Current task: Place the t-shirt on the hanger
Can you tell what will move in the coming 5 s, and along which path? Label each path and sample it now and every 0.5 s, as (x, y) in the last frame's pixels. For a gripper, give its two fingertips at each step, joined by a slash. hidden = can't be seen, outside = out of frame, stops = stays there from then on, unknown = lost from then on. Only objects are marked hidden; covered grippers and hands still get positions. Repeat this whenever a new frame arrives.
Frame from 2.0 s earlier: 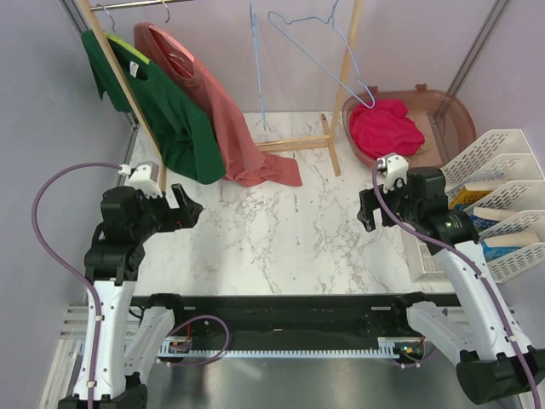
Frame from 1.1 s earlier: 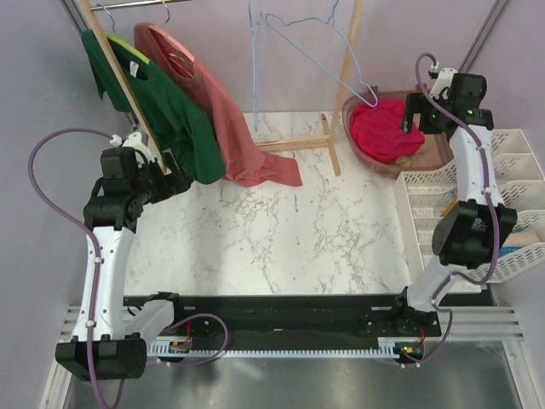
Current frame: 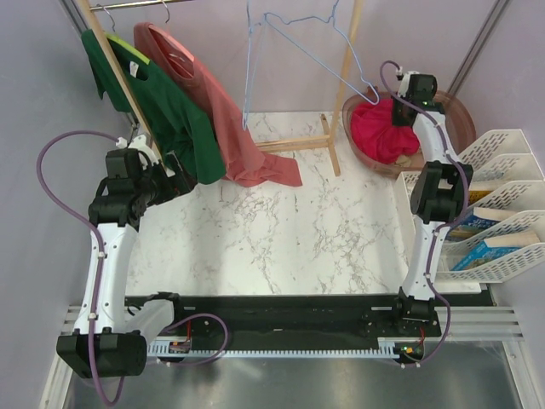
red t-shirt: (383, 131) (426, 92) (400, 167) (362, 217) (338, 240) (317, 260) stops
robot's left gripper: (169, 191)/(195, 181) (167, 187)/(193, 177) (165, 180)/(191, 169) (166, 174)/(191, 165) (181, 174)/(206, 179) (228, 243)/(231, 266) (289, 265)/(284, 281) (302, 262)/(298, 274) (302, 243)/(302, 243) (293, 215)/(293, 215) (291, 217)/(291, 217)
robot's right gripper: (397, 122)/(397, 122) (464, 42)/(464, 42) (468, 57)/(468, 57) (343, 165)/(343, 165) (329, 174)/(332, 171) (359, 236)/(366, 219) (369, 266)/(369, 252) (368, 267)/(367, 250) (366, 266)/(366, 245) (362, 262)/(362, 245) (360, 273)/(358, 249)

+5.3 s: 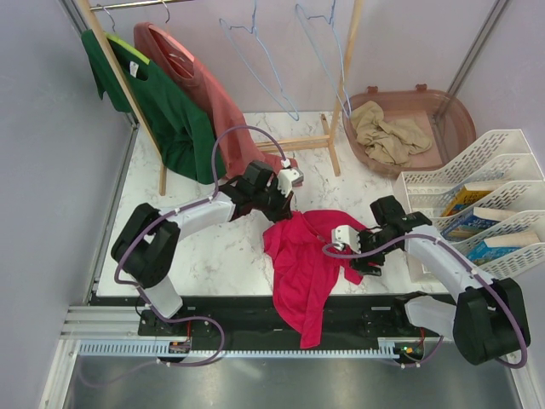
red t-shirt: (313, 260) (313, 260) (310, 257) (302, 222) (289, 230) (276, 253) stops
robot's left gripper: (291, 217)/(291, 217) (282, 226)/(282, 226) (269, 228)/(269, 228) (253, 164)/(253, 164) (212, 127)/(212, 127) (238, 256)/(238, 256) (241, 251)/(244, 262) (233, 190)/(247, 218) (217, 172)/(237, 197) stops
robot's right gripper: (358, 273)/(356, 253) (354, 245)/(354, 245) (354, 214)/(354, 214) (356, 153)/(356, 153) (370, 119)/(370, 119) (331, 233)/(331, 233) (334, 251)/(336, 231) (304, 129)/(322, 102) (276, 75)/(299, 55) (276, 77)/(285, 69) (279, 72)/(279, 72)

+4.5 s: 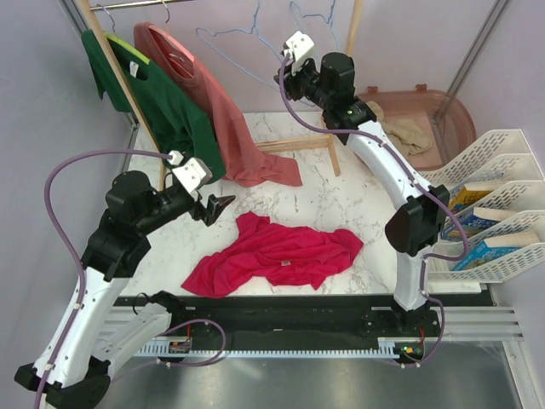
blue wire hanger: (257, 57) (255, 50) (250, 42) (263, 77) (291, 163) (299, 223) (297, 235) (296, 235) (301, 238) (312, 245) (327, 252)
robot's left gripper: (214, 169)/(234, 195) (216, 169)/(236, 194) (217, 170)/(237, 194) (221, 174)/(240, 197) (229, 179)/(246, 202) (247, 200)/(255, 227) (259, 223)/(259, 248) (264, 245)/(264, 245) (266, 250)/(266, 250) (267, 250)/(267, 250) (248, 241)/(252, 252)
robot's right gripper: (276, 77)/(285, 69) (279, 72)/(279, 72) (277, 67)/(277, 67) (301, 102)/(301, 102) (344, 178)/(344, 178) (348, 236)/(348, 236) (341, 237)/(341, 237) (335, 252)/(337, 221) (324, 239)/(325, 217) (320, 231)/(320, 231) (341, 243)/(341, 243)

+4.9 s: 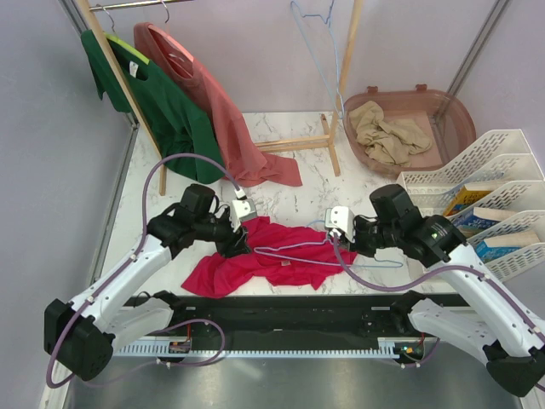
blue wire hanger: (327, 251) (329, 252) (330, 253) (330, 253) (326, 256) (317, 253) (311, 252) (306, 250) (302, 249) (300, 248) (294, 244)
robot's left gripper: (248, 240)/(252, 251) (249, 240)/(254, 252) (250, 239)/(254, 251) (250, 238)/(254, 251) (249, 240)/(253, 253) (248, 249)/(250, 259) (249, 258)/(249, 264) (251, 260)/(251, 260) (252, 260)/(252, 260) (262, 248)/(262, 249) (272, 238)/(272, 239)
robot's right gripper: (339, 244)/(339, 244) (342, 245)/(342, 245) (342, 246)/(342, 246) (341, 245)/(341, 245) (337, 248)/(337, 248) (325, 244)/(325, 244) (320, 243)/(320, 243) (313, 240)/(313, 240) (310, 236)/(310, 236) (310, 240)/(310, 240) (303, 239)/(303, 239)

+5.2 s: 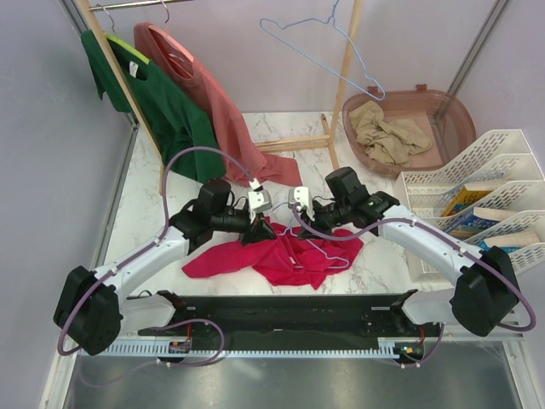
red t-shirt: (282, 255) (283, 254) (281, 252) (281, 250) (281, 250) (281, 250) (281, 250) (281, 250) (282, 250) (281, 240) (278, 232)
blue wire hanger: (290, 243) (285, 241) (276, 242) (275, 247) (276, 247) (276, 247) (275, 247) (275, 244) (273, 242) (273, 220) (262, 214)
robot's left gripper: (276, 235)/(277, 236) (281, 233)/(281, 233) (269, 235)/(269, 235) (268, 244)/(268, 244) (269, 243)/(269, 243) (270, 242)/(270, 242) (270, 242)/(270, 242) (270, 240)/(270, 240) (258, 234)/(258, 234) (274, 215)/(274, 215) (255, 209)/(255, 209)
robot's right gripper: (297, 237)/(297, 237) (292, 234)/(292, 234) (310, 220)/(317, 203) (315, 238)/(318, 228) (309, 253)/(311, 242) (316, 252)/(318, 244) (316, 261)/(319, 247) (322, 256)/(322, 256) (336, 245)/(336, 245) (314, 219)/(314, 219) (334, 190)/(334, 190)

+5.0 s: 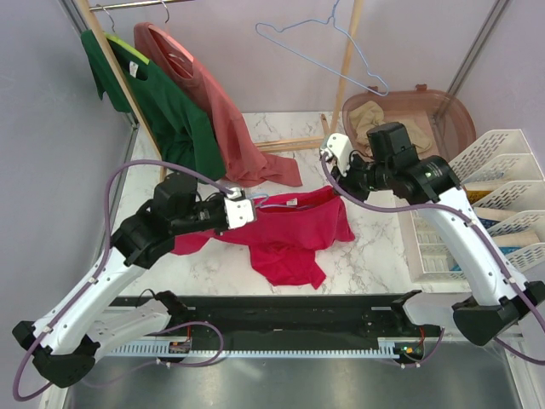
blue wire hanger: (261, 214) (265, 211) (278, 204) (281, 204) (281, 200) (280, 214) (283, 204) (284, 206) (284, 215) (283, 218) (283, 213)
robot's left gripper: (255, 209)/(255, 209) (260, 205)/(260, 205) (278, 197)/(278, 197) (280, 207)/(280, 207) (281, 193)/(281, 193) (280, 207)/(280, 207) (282, 197)/(282, 197) (285, 203)/(285, 203) (287, 208)/(287, 208) (283, 210)/(283, 210) (281, 205)/(281, 205)
robot's right gripper: (334, 190)/(334, 190) (332, 189)/(332, 189) (325, 193)/(325, 193) (322, 182)/(322, 182) (317, 195)/(317, 195) (316, 188)/(316, 188) (317, 190)/(317, 190) (317, 193)/(317, 193) (310, 206)/(311, 199) (312, 211)/(314, 194) (314, 209)/(318, 182)

